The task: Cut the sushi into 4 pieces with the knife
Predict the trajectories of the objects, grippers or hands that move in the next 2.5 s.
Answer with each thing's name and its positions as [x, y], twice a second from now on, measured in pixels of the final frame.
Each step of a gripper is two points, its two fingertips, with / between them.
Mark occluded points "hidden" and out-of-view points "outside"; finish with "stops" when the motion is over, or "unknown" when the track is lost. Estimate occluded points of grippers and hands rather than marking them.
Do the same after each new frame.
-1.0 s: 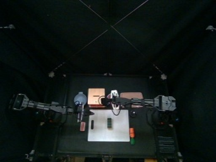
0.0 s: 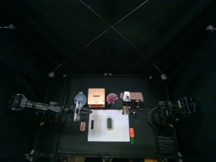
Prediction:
red plastic knife: [112, 102] [108, 112] [108, 114] [107, 113] stops
left gripper: [92, 112]/[92, 113] [93, 112]/[93, 113] [97, 111]/[97, 118] [100, 110]/[100, 117] [101, 111]/[101, 113] [101, 112]/[101, 113]
right gripper: [117, 103]/[117, 105] [114, 112]/[114, 113] [115, 113]/[115, 114] [114, 112]/[114, 113] stops

